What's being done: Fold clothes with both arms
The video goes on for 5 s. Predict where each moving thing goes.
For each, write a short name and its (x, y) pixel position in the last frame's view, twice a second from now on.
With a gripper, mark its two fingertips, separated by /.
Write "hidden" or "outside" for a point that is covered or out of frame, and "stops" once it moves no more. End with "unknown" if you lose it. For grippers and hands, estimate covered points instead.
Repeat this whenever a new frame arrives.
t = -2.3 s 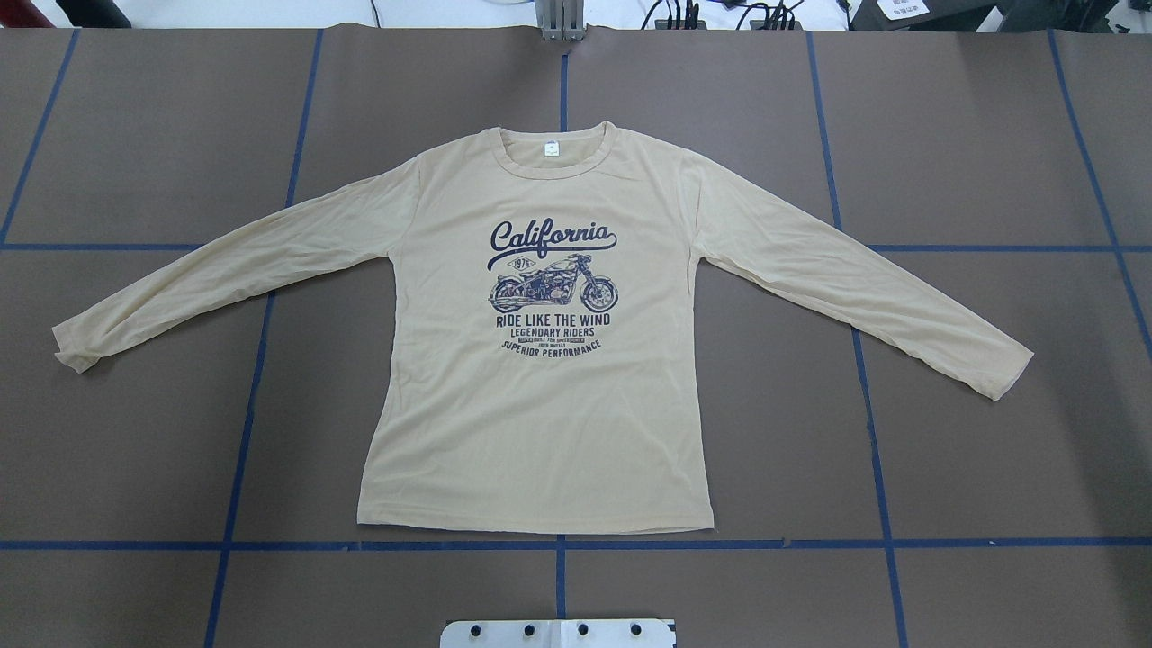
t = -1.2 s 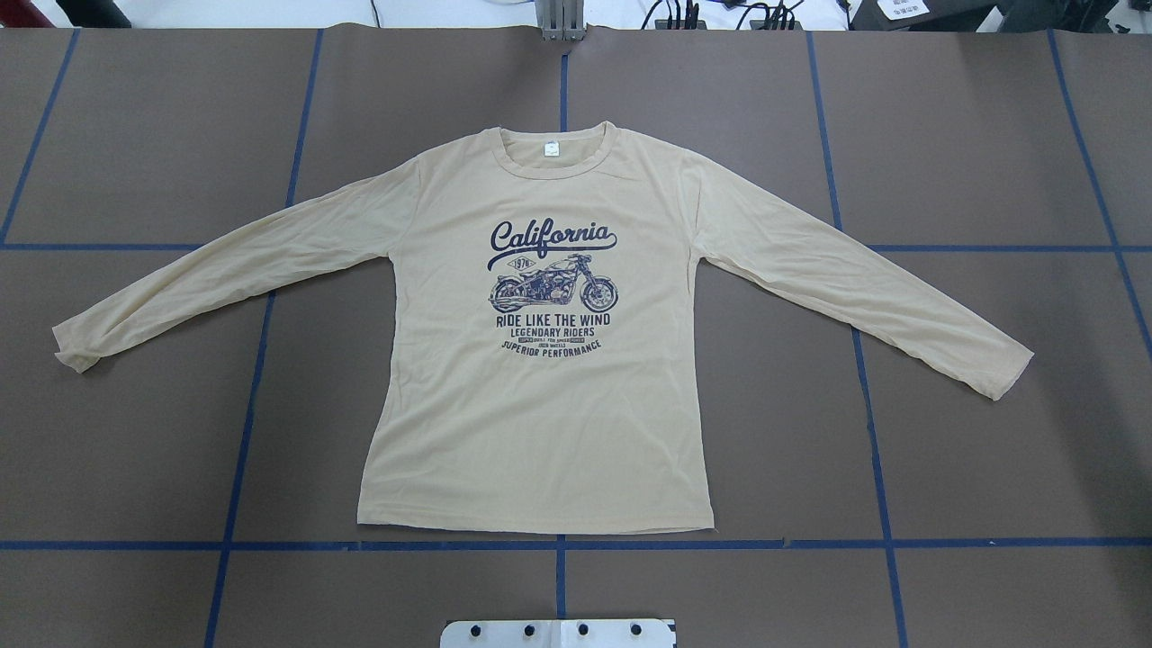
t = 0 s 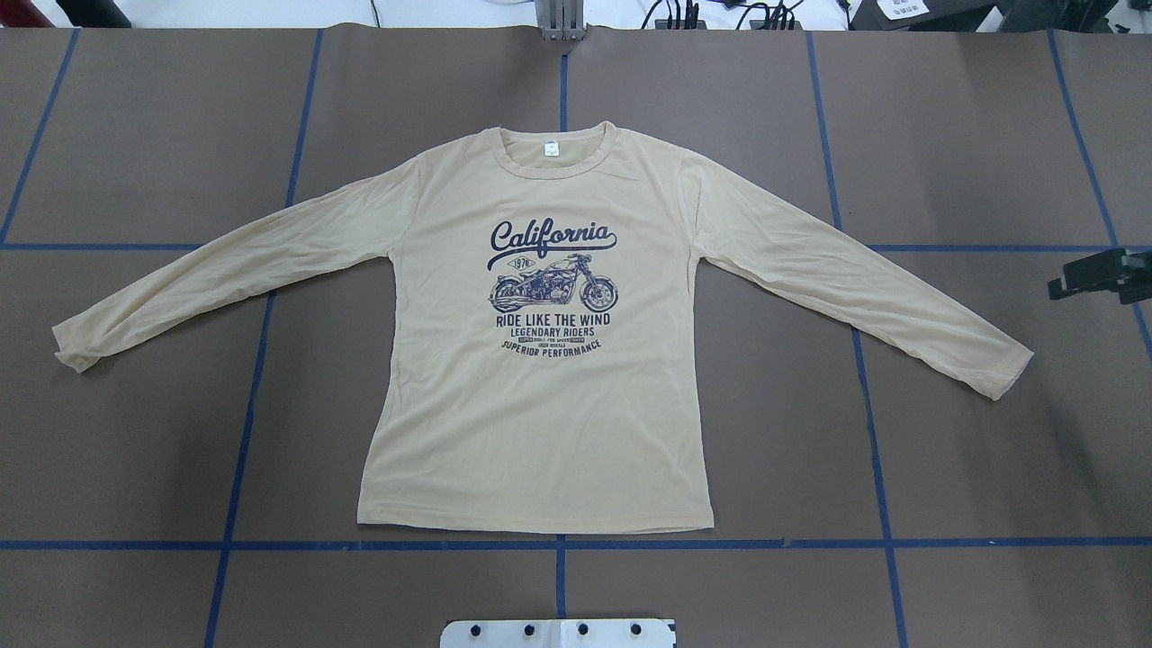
cream long-sleeve shirt: (544, 324) (544, 324) (544, 324) (544, 324) (544, 324) (544, 324) (544, 324) (538, 323) (531, 323) (524, 322) (516, 321)
robot's right gripper: (1020, 303)/(1083, 309) (986, 321)/(1040, 328) (992, 329)/(1038, 334) (1001, 339)/(1044, 343) (1004, 346)/(1042, 350) (1001, 349)/(1031, 352) (1010, 349)/(1011, 349) (1004, 317)/(1004, 317) (930, 233)/(930, 234) (776, 170)/(776, 170) (621, 136)/(621, 136)

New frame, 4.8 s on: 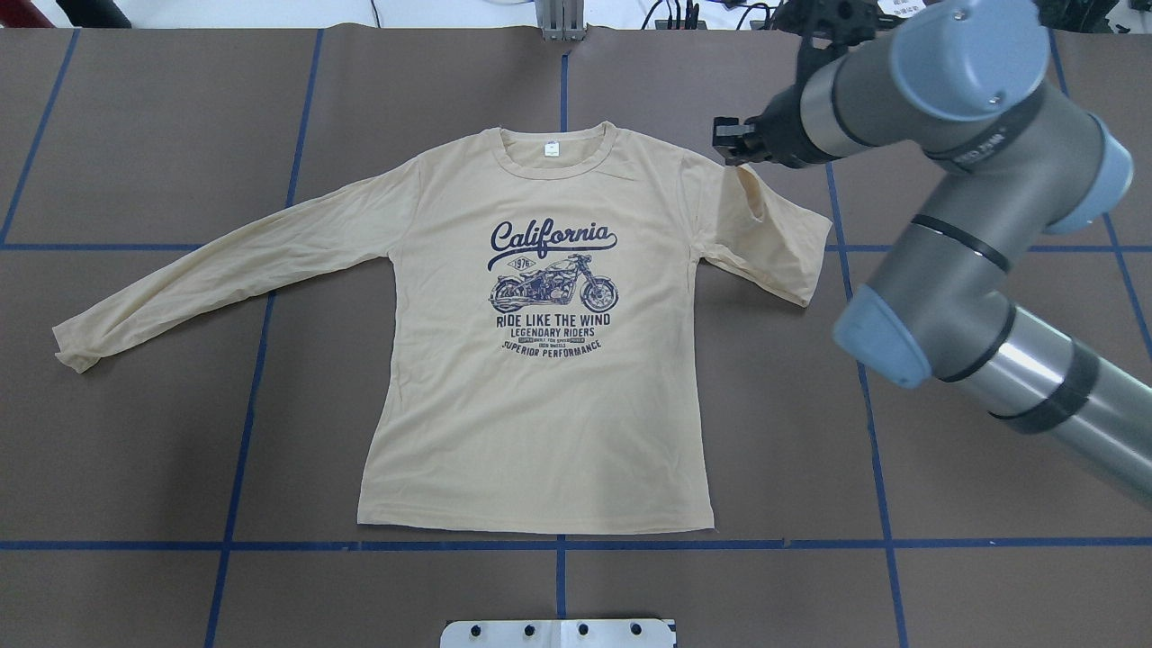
robot's left gripper: outside outside outside outside outside outside outside outside outside/(9, 281) outside/(49, 327) (17, 316)/(67, 348)
robot's right gripper: (693, 149)/(693, 149) (538, 131)/(538, 131) (429, 128)/(429, 128) (390, 152)/(391, 152) (367, 161)/(387, 164) (333, 147)/(407, 157) (434, 153)/(508, 165) (632, 173)/(706, 172) (804, 181)/(877, 169) (942, 194)/(1013, 176) (956, 198)/(1027, 178)

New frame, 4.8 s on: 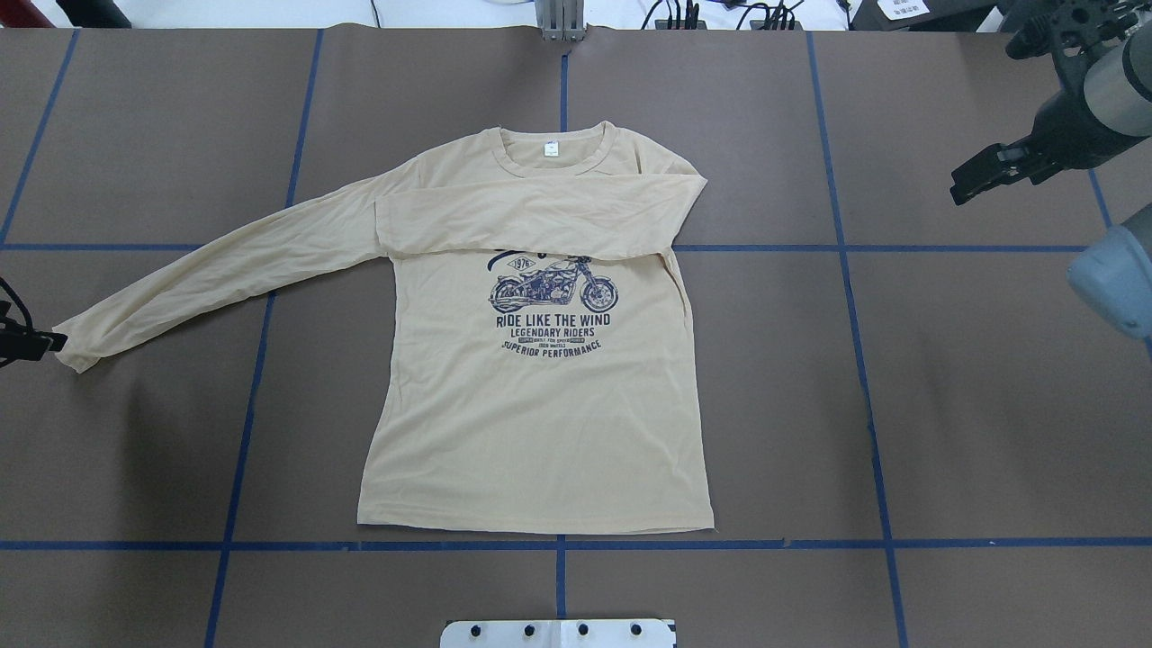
cream long-sleeve shirt: (504, 326) (504, 326) (504, 326) (504, 326) (504, 326) (504, 326) (505, 326) (506, 326) (514, 326) (522, 326) (529, 326)
robot's left gripper: (10, 310)/(62, 341) (32, 324)/(79, 355) (52, 335)/(87, 360) (65, 342)/(82, 355) (65, 344)/(82, 357) (66, 349)/(84, 363) (72, 355)/(77, 359) (88, 347)/(88, 347) (137, 271)/(138, 272) (237, 163)/(237, 163) (348, 92)/(349, 92)
robot's right gripper: (955, 197)/(1026, 178) (956, 198)/(1028, 178) (957, 198)/(1028, 179) (956, 198)/(1027, 179) (955, 198)/(1026, 179) (955, 197)/(1026, 178) (954, 197)/(1026, 178) (955, 196)/(1026, 177) (1014, 192)/(1085, 174) (1129, 204)/outside outside

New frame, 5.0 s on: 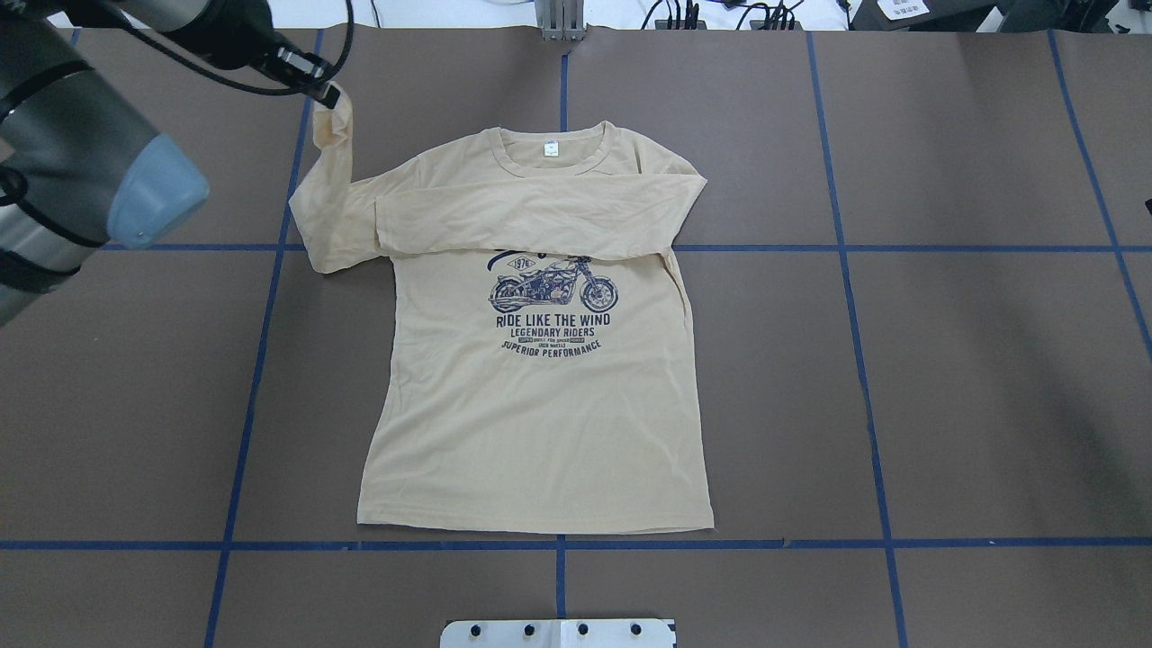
robot's left gripper: (356, 87)/(356, 88) (466, 44)/(467, 44) (604, 117)/(605, 117) (675, 176)/(676, 175) (678, 180)/(719, 165) (663, 188)/(735, 172) (575, 222)/(646, 222) (422, 272)/(490, 286) (300, 324)/(366, 345) (263, 386)/(327, 399) (303, 459)/(369, 459)
robot's right gripper: outside outside outside outside outside (1150, 206)/outside (1100, 209)/outside (968, 259)/(1043, 259) (842, 363)/(920, 369) (784, 435)/(861, 444) (778, 441)/(855, 450)

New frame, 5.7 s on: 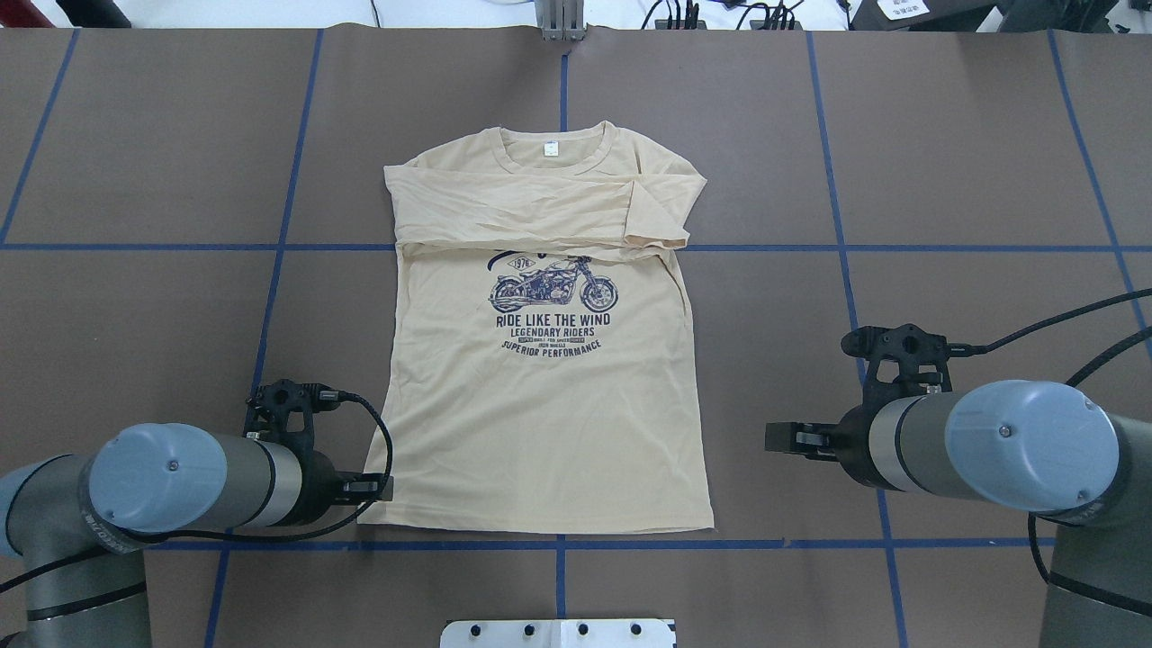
robot's left gripper: (346, 490)/(391, 489) (356, 496)/(394, 496) (363, 499)/(391, 499) (363, 502)/(389, 502) (367, 507)/(387, 508) (377, 510)/(379, 510) stops
robot's right gripper: (777, 441)/(854, 450) (777, 442)/(854, 450) (777, 442)/(853, 451) (776, 444)/(853, 453) (775, 446)/(852, 454) (770, 450)/(846, 459) (704, 465)/(777, 476) (688, 494)/(748, 502) (698, 506)/(733, 511) (691, 509)/(726, 513) (684, 508)/(717, 512)

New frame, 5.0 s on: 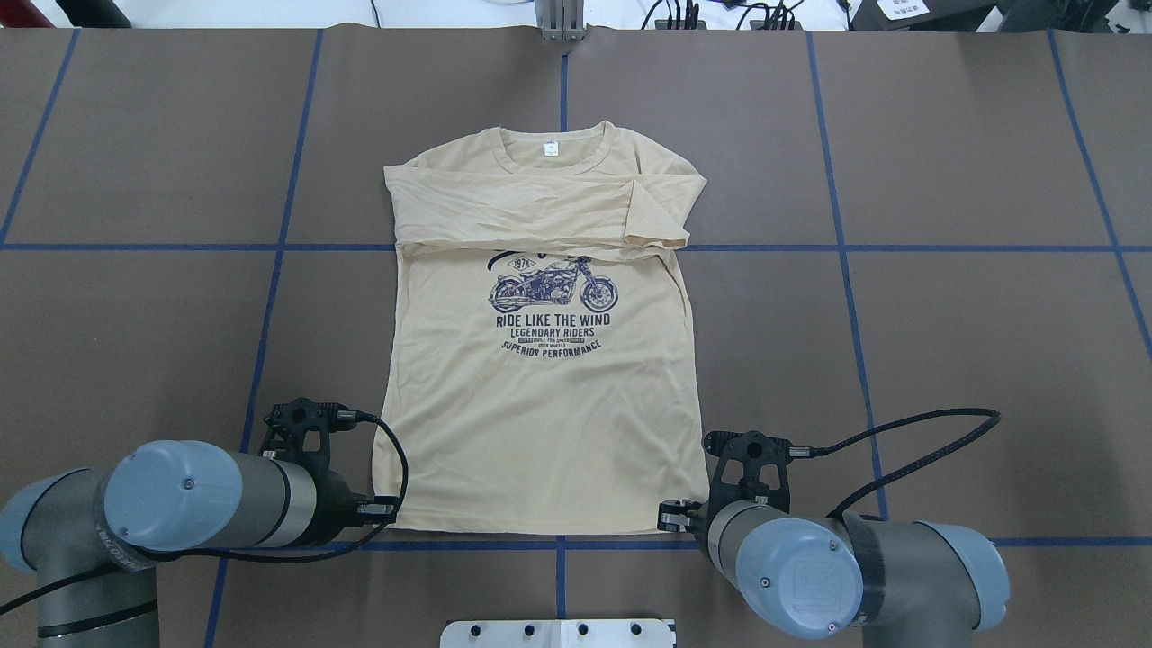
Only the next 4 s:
cream long-sleeve shirt: (542, 333) (542, 333) (542, 337) (545, 378) (549, 420) (547, 417) (547, 360) (545, 330) (544, 316)
robot's left gripper: (384, 512)/(385, 512) (385, 512)/(386, 512) (387, 512)/(388, 512) (386, 524)/(387, 524) (366, 581)/(367, 581) (355, 584)/(357, 584) (398, 470)/(400, 470) (388, 329)/(390, 329) (393, 255)/(395, 254)
robot's right gripper: (685, 508)/(716, 512) (691, 510)/(710, 512) (698, 509)/(698, 509) (703, 494)/(703, 494) (753, 551)/(753, 551) (767, 545)/(768, 545) (721, 438)/(722, 438) (711, 336)/(712, 336) (706, 253)/(706, 253)

